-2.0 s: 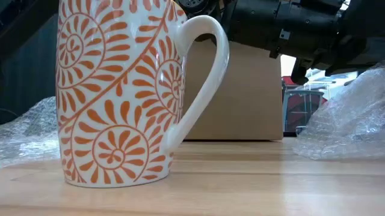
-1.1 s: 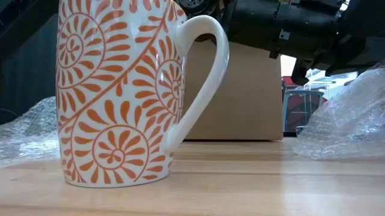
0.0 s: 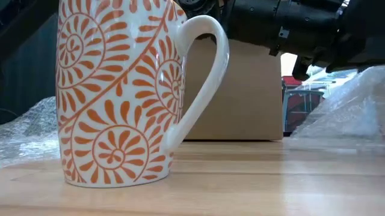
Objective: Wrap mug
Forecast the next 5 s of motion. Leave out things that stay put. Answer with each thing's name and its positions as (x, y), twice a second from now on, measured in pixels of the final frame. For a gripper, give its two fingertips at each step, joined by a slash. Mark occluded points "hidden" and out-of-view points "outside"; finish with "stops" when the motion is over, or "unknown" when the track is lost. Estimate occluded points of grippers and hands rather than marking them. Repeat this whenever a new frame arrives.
bubble-wrapped bundle: (355, 109) (362, 77) hidden hidden hidden hidden hidden hidden hidden hidden hidden

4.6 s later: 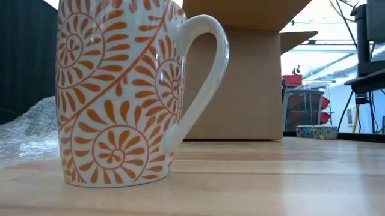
white mug with orange pattern: (123, 83) (123, 83) (123, 83) (123, 83) (123, 83) (137, 84) (159, 87) (182, 89) (260, 47) (291, 16) (199, 6)
bubble wrap sheet: (57, 131) (57, 131) (57, 131) (57, 131) (57, 131) (57, 131) (57, 131) (57, 131) (77, 131) (99, 144) (103, 149)
left gripper: outside outside outside outside (36, 85)/(43, 84) (40, 84)/(48, 82) (48, 81)/(55, 80) (55, 79)/(62, 77) (67, 122)/(78, 120) (134, 126)/(144, 116) (81, 70)/(86, 65)

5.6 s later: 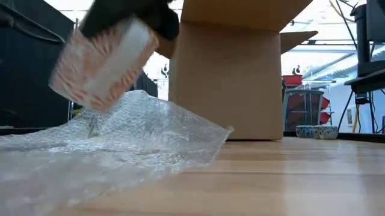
white mug with orange pattern: (105, 60) (105, 77) (105, 94) (107, 100) (88, 101) (79, 99) stops
open cardboard box: (226, 75) (226, 75) (226, 75) (226, 75) (226, 75) (226, 75) (226, 75) (225, 75) (221, 75) (215, 76) (215, 77)
left gripper: outside outside outside outside outside outside outside (54, 70)/(66, 67) (63, 75)/(75, 72) (63, 70)/(75, 67) (69, 52)/(66, 57)
right gripper: (86, 35)/(117, 45) (83, 52)/(116, 61) (79, 69)/(115, 78) (53, 81)/(114, 84) (43, 73)/(102, 77) (98, 7)/(114, 28) (214, 50)/(221, 48) (239, 91)/(254, 96) (207, 94)/(222, 95) (209, 81)/(220, 84) (240, 45)/(242, 63)

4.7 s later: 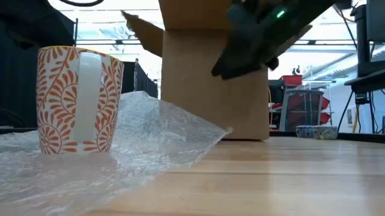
white mug with orange pattern: (79, 99) (79, 99) (79, 99) (79, 99) (79, 99) (79, 97) (94, 100) (109, 103) (116, 104) (119, 104) (125, 106)
bubble wrap sheet: (100, 151) (100, 151) (100, 151) (100, 151) (100, 151) (103, 152) (106, 154) (108, 155) (109, 155) stops
left gripper: (63, 66)/(75, 63) (73, 43)/(60, 53) (59, 51)/(68, 59) (45, 59)/(75, 65) (49, 100)/(84, 98) (52, 103)/(93, 101) (72, 106)/(108, 103) (92, 109)/(122, 106) (97, 108)/(128, 105) (98, 106)/(132, 104) (99, 89)/(125, 88)
right gripper: (214, 73)/(224, 77) (257, 26)/(254, 53) (246, 61)/(245, 82) (234, 97)/(236, 110) (235, 97)/(236, 110) (238, 101)/(239, 113) (241, 104)/(241, 114) (245, 106)/(244, 116) stops

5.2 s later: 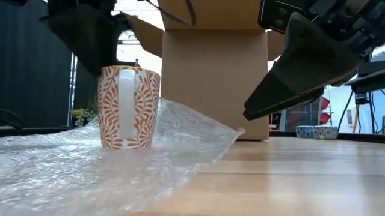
bubble wrap sheet: (111, 156) (111, 156) (111, 156) (111, 156) (111, 156) (111, 156) (111, 152) (123, 132) (134, 112) (138, 101) (131, 108)
left gripper: (100, 78)/(119, 78) outside outside outside outside outside outside outside outside (149, 60)/(153, 56) (142, 77)/(148, 75)
right gripper: (245, 106)/(245, 116) (245, 106)/(245, 115) (244, 92)/(243, 107) (262, 52)/(256, 81) (266, 48)/(259, 78) (266, 92)/(261, 111) (241, 66)/(234, 84) (232, 42)/(228, 57) (224, 19)/(222, 30) (207, 5)/(213, 11) (175, 28)/(179, 36)

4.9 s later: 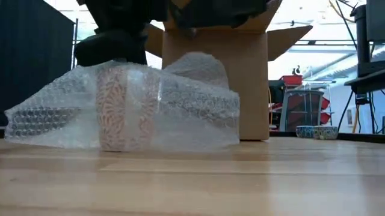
left gripper: (142, 77)/(147, 74) (144, 78)/(150, 76) (149, 73)/(153, 71) (151, 74)/(156, 72) (153, 76)/(158, 73) (152, 75)/(157, 72) (147, 43)/(152, 40) outside outside outside (108, 77)/(122, 72)
right gripper: (179, 18)/(183, 28) (160, 67)/(164, 70) (169, 53)/(173, 58) (169, 39)/(174, 43) (168, 25)/(176, 29) (128, 68)/(132, 70) (128, 70)/(133, 73) stops

